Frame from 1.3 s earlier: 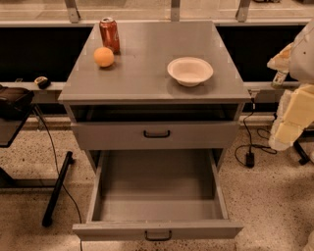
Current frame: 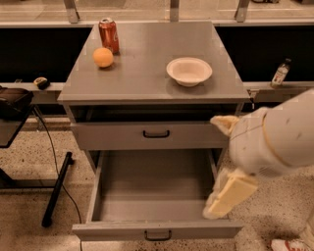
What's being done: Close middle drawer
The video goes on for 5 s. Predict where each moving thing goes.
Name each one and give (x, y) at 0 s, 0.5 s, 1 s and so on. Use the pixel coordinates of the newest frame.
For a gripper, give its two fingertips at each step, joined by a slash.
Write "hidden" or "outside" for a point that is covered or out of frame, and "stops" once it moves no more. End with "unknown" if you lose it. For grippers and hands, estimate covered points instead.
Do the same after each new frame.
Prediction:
robot gripper: (211, 120)/(207, 215) (202, 133)/(197, 220) (182, 163)/(180, 236) (162, 189)/(163, 249) (158, 190)/(159, 249) (170, 189)/(164, 249) (174, 199)/(167, 249) (171, 231)/(169, 246) (173, 245)/(173, 248) (174, 243)/(174, 246) (177, 240)/(177, 243)

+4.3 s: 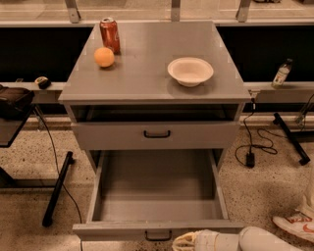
gray drawer with black handle: (157, 195) (157, 195) (157, 192) (157, 185) (157, 175) (157, 168) (157, 167) (157, 158) (157, 152) (156, 148) (156, 148)
robot gripper: (173, 244)/(173, 247) (176, 241)/(176, 244) (176, 236)/(176, 239) (173, 226)/(172, 229) (166, 214)/(165, 218) (161, 205)/(160, 209) (160, 199)/(158, 203) (161, 189)/(160, 193) (161, 180)/(159, 184) (160, 175)/(158, 179) (159, 175)/(158, 179)

